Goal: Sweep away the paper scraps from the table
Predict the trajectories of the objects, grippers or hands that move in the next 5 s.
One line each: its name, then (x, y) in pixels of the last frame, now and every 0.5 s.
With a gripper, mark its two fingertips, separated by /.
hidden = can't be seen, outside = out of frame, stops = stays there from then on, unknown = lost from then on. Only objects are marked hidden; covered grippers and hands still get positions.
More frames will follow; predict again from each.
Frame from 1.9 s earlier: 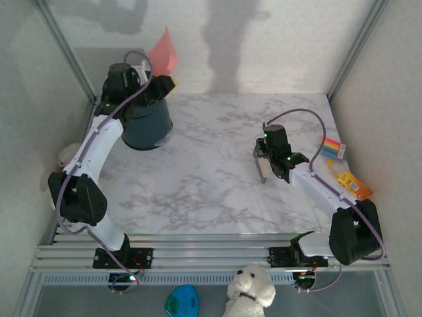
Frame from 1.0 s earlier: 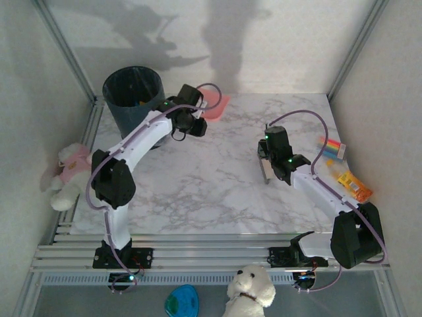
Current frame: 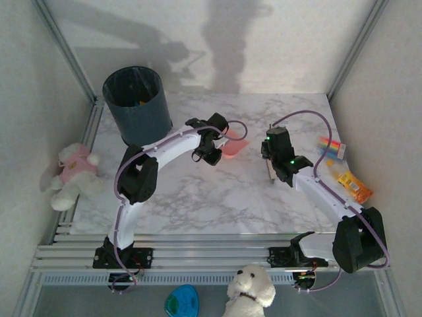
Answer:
pink dustpan: (230, 145) (229, 155) (228, 160) stops
beige hand brush: (273, 165) (273, 166) (273, 166) (273, 166) (273, 166) (272, 160) (264, 148) (253, 147) (244, 151) (238, 157) (234, 159)
robot's left gripper: (210, 158)/(214, 161) (210, 168)/(213, 172) (209, 172)/(212, 175) (208, 173)/(212, 176) (206, 173)/(212, 178) (205, 166)/(211, 172) (197, 147)/(204, 151) (179, 136)/(187, 138) (179, 139)/(186, 141) stops
robot's right gripper: (270, 142)/(276, 143) (270, 143)/(276, 143) (270, 143)/(276, 143) (270, 143)/(276, 143) (270, 143)/(276, 143) (269, 139)/(274, 139) (258, 134)/(263, 132) (243, 138)/(248, 135) (233, 142)/(237, 139) (222, 149)/(226, 146) (219, 154)/(222, 151)

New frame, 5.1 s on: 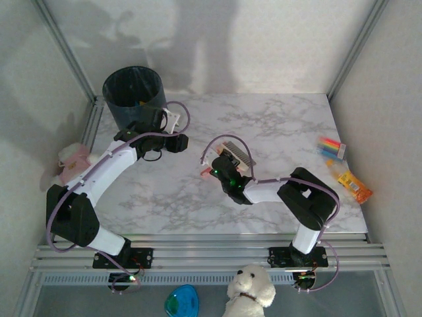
robot's left gripper: (179, 140)/(186, 142) (179, 140)/(186, 142) (179, 140)/(186, 142) (178, 140)/(186, 142) (178, 140)/(186, 142) (173, 137)/(182, 138) (153, 135)/(163, 136) (130, 146)/(145, 143) (111, 155)/(135, 147) (106, 163)/(129, 155) (107, 154)/(129, 148)
robot's right gripper: (218, 155)/(222, 152) (216, 162)/(222, 155) (217, 169)/(224, 160) (217, 174)/(225, 162) (217, 176)/(225, 162) (220, 167)/(233, 154) (235, 153)/(252, 145) (262, 148)/(280, 146) (275, 148)/(299, 150) (282, 154)/(306, 158) (279, 153)/(302, 156)

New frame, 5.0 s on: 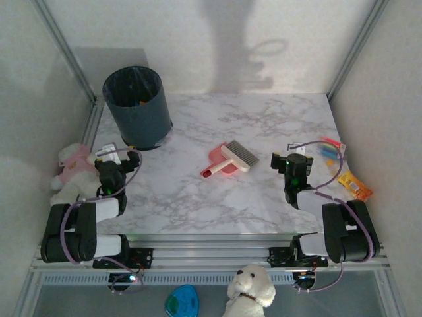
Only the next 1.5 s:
robot's left gripper: (106, 154)/(129, 148) (114, 151)/(136, 147) stops

